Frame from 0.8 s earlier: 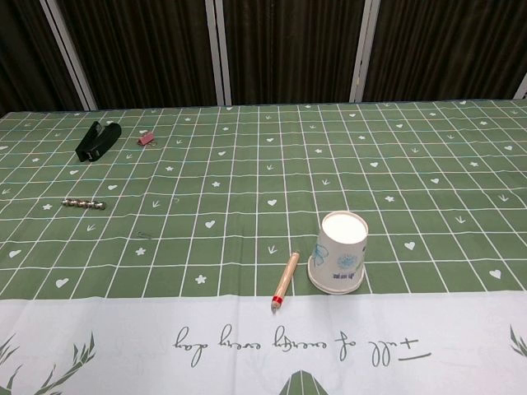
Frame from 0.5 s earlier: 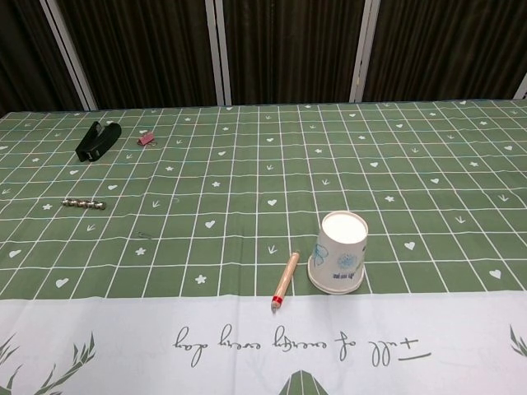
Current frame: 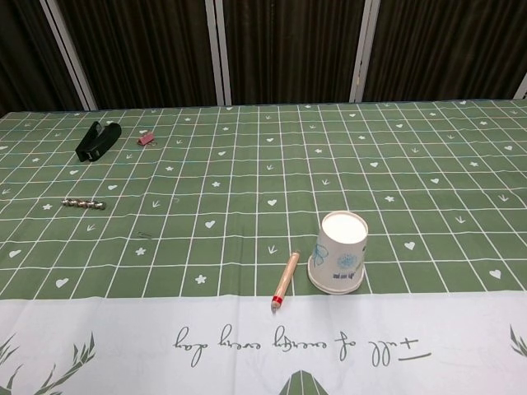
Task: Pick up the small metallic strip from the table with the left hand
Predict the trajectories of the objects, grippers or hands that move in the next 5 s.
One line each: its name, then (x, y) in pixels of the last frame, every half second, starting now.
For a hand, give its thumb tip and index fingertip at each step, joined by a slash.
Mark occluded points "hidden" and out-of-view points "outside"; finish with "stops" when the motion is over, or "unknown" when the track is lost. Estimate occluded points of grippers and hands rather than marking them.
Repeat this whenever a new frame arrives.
small beaded metallic strip: (84, 203) (84, 203) (84, 203) (84, 203) (84, 203) (84, 203) (85, 203) (85, 169) (97, 135) (118, 164) (114, 199)
left robot hand: outside outside outside (30, 191)/(36, 182) (50, 196)/(53, 190) (61, 202)/(63, 196) (67, 205)/(68, 199) (68, 170)/(69, 163) (81, 123)/(82, 116) (111, 145)/(116, 141) (111, 182)/(117, 178)

